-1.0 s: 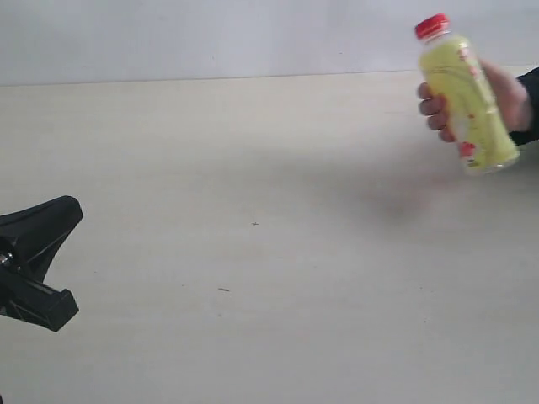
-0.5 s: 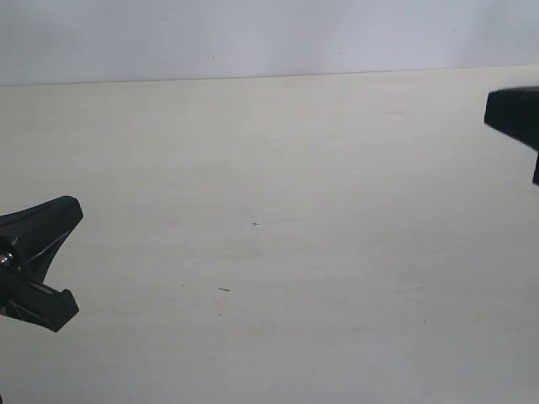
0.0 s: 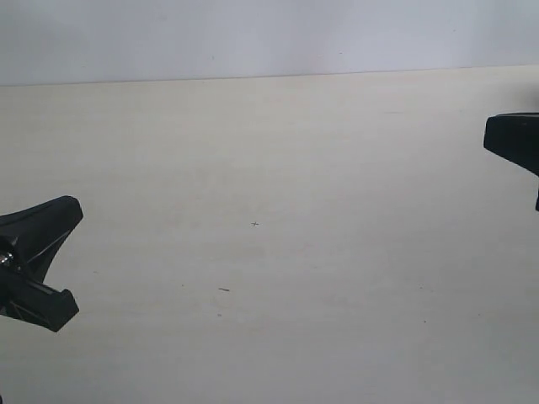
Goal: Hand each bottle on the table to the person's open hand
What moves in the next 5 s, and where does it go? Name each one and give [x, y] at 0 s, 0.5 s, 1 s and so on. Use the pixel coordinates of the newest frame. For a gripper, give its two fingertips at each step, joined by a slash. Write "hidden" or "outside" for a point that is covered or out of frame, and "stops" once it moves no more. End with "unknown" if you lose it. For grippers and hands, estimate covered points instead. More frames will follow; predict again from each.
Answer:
robot's left gripper: [84, 208]/[85, 208] [62, 187]/[62, 187] outside outside outside outside outside stops
robot's right gripper: [484, 134]/[485, 134] [484, 134]/[485, 134] [484, 134]/[485, 134] [484, 134]/[485, 134] [484, 134]/[485, 134] [484, 134]/[485, 134] [484, 134]/[485, 134] [484, 134]/[485, 134] outside outside outside

